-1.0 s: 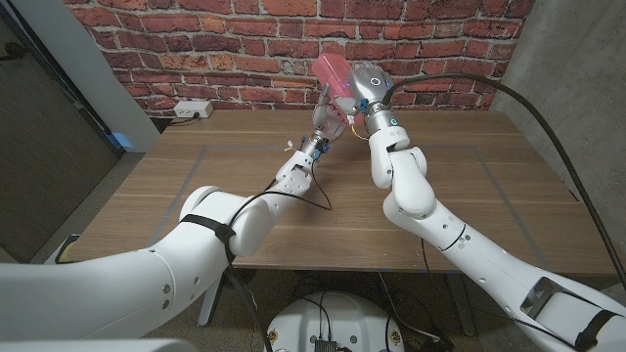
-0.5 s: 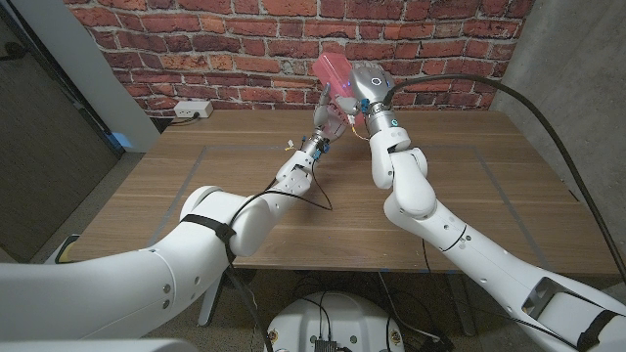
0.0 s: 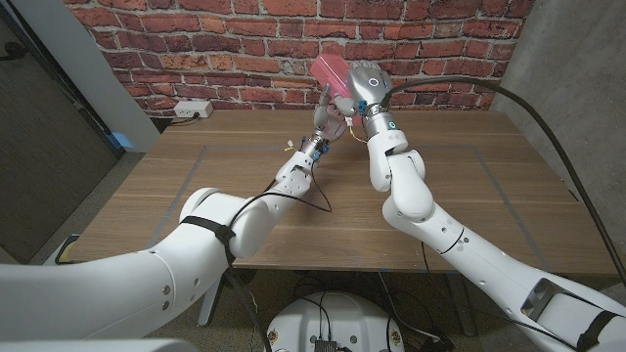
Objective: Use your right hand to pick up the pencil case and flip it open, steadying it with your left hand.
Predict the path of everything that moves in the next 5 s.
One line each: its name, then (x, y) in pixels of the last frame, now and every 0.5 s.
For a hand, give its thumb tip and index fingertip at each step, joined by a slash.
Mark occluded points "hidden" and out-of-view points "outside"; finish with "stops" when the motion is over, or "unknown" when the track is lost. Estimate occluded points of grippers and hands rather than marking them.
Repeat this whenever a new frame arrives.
pink translucent pencil case: (337, 89) (336, 89) (336, 89) (335, 89) (335, 89) (335, 89) (338, 89) (343, 86) (348, 81) (350, 77) (350, 76)
left robot hand: (328, 84)/(331, 88) (327, 84)/(330, 88) (325, 84)/(329, 88) (323, 84)/(327, 88) (322, 84)/(326, 88) (321, 84)/(326, 88) (322, 85)/(326, 89) (321, 85)/(325, 89) (319, 88)/(325, 91) (316, 90)/(323, 93) (312, 91)/(321, 94)
right robot hand: (335, 98)/(349, 72) (333, 99)/(347, 73) (331, 100)/(346, 72) (329, 100)/(344, 73) (331, 98)/(344, 72) (333, 95)/(346, 73) (337, 90)/(348, 73) (346, 79)/(356, 65) (357, 68)/(365, 55) (365, 58)/(373, 46) (369, 50)/(379, 40)

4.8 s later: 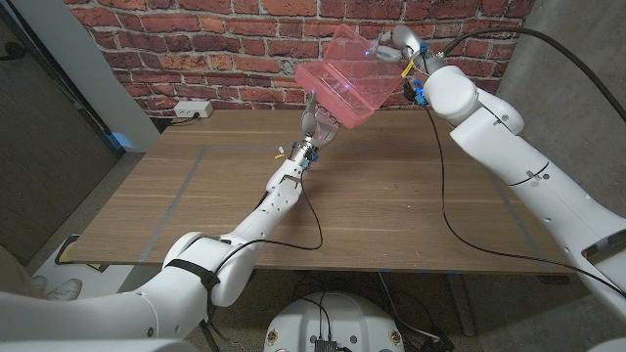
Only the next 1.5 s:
right robot hand: (368, 52)/(378, 42) (370, 48)/(380, 38) (375, 45)/(385, 37) (378, 43)/(387, 36)

